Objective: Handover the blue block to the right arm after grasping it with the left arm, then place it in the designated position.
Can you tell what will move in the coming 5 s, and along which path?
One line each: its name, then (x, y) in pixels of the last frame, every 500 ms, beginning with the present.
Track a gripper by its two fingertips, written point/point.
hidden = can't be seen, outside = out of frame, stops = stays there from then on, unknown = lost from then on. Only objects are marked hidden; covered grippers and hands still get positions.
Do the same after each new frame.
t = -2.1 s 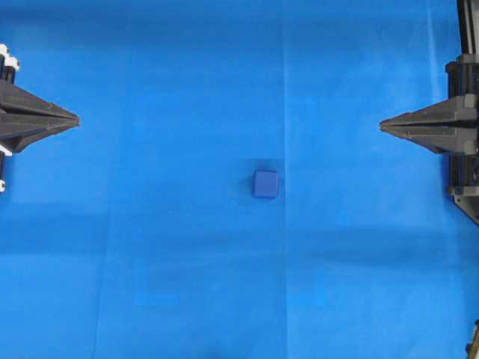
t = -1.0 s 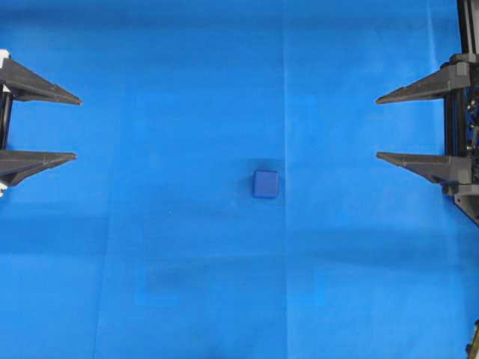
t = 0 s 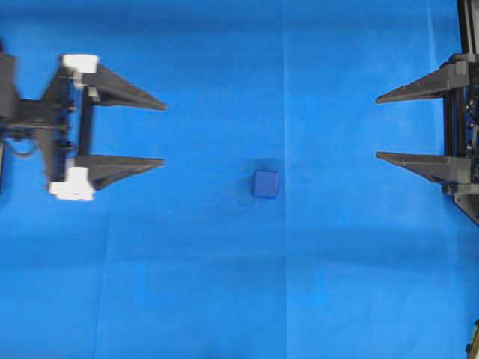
robot's left gripper: (160, 100)/(153, 167) (265, 105)/(264, 172) (289, 105)/(289, 171) (299, 127)/(299, 189) (291, 145)/(289, 206) (290, 145)/(288, 205) (290, 144)/(288, 205) (286, 150)/(284, 208) (274, 164)/(273, 215) (269, 167)/(270, 214) (270, 179)/(270, 205)
robot's right gripper: (387, 163)/(381, 94) (387, 162)/(381, 93) (387, 162)/(381, 93) (386, 162)/(381, 93) (382, 163)/(377, 95) (383, 163)/(377, 93) (382, 163)/(377, 94) (382, 163)/(377, 94) (377, 164)/(372, 96) stops

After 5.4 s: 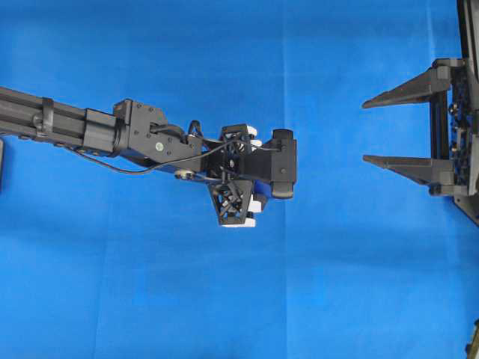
blue block: (266, 184) (269, 175) (273, 166) (276, 157) (276, 156) (276, 156) (277, 154) (261, 145) (241, 135) (228, 128) (228, 130)
robot's left gripper: (270, 180)/(270, 206) (268, 175)/(268, 203) (274, 157)/(274, 189) (284, 147)/(283, 182) (283, 146)/(282, 181) (283, 146)/(282, 181) (284, 146)/(283, 180) (274, 133)/(273, 170) (237, 115)/(235, 155) stops

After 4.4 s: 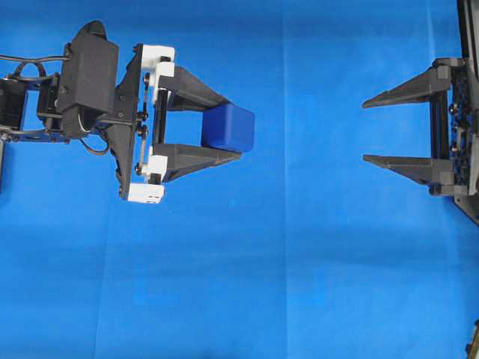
robot's right gripper: (372, 166)/(367, 98) (371, 165)/(369, 92) (368, 167)/(375, 103) (367, 170)/(378, 118) (367, 170)/(378, 120) (364, 172)/(374, 123) (364, 172)/(374, 123) (364, 171)/(374, 124) (350, 171)/(356, 123) (284, 169)/(281, 122) (226, 172)/(213, 129)

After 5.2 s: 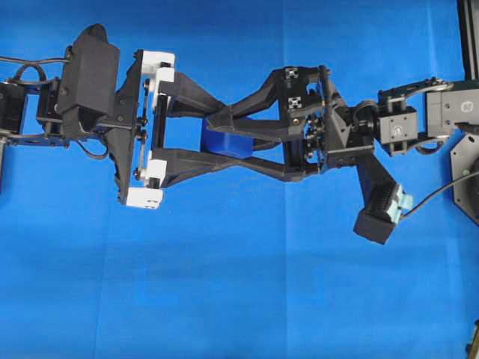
blue block: (228, 134) (228, 133) (228, 133) (235, 132) (258, 124) (296, 120) (298, 122) (302, 130) (308, 135) (313, 132) (314, 132)
robot's left gripper: (237, 121)/(234, 160) (236, 121)/(234, 160) (237, 120)/(234, 160) (238, 109)/(232, 181) (218, 105)/(211, 177) (191, 101)/(182, 173) stops
robot's right gripper: (225, 172)/(212, 129) (222, 158)/(213, 133) (222, 157)/(213, 132) (225, 155)/(217, 129) (243, 150)/(237, 125) (285, 147)/(281, 124) (285, 148)/(282, 126) (289, 153)/(286, 127) (294, 157)/(290, 122) (298, 155)/(295, 120) (298, 154)/(295, 119)

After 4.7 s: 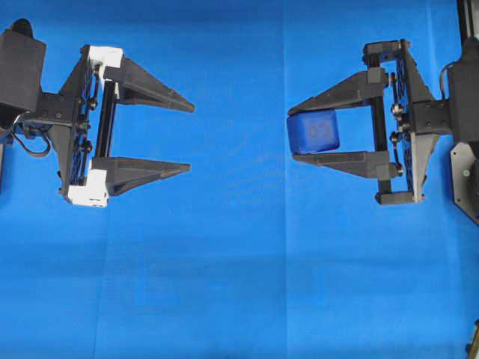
blue block: (314, 132) (314, 132) (314, 132) (316, 133) (320, 136) (325, 142) (326, 142) (315, 147) (290, 157) (260, 167) (236, 176)
robot's right gripper: (298, 155)/(295, 120) (298, 154)/(295, 119) (298, 154)/(295, 119) (298, 155)/(295, 121) (302, 157)/(301, 125) (308, 162)/(308, 131) (308, 162)/(308, 131) (307, 163)/(307, 132) (262, 184)/(262, 157) (230, 189)/(232, 166) (224, 196)/(226, 175)

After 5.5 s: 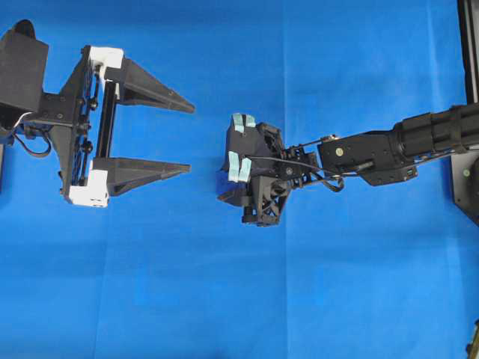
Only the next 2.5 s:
robot's right gripper: (218, 200)/(221, 180) (218, 201)/(220, 181) (220, 208)/(226, 171) (224, 202)/(232, 158) (252, 178)/(261, 127) (303, 152)/(310, 94)

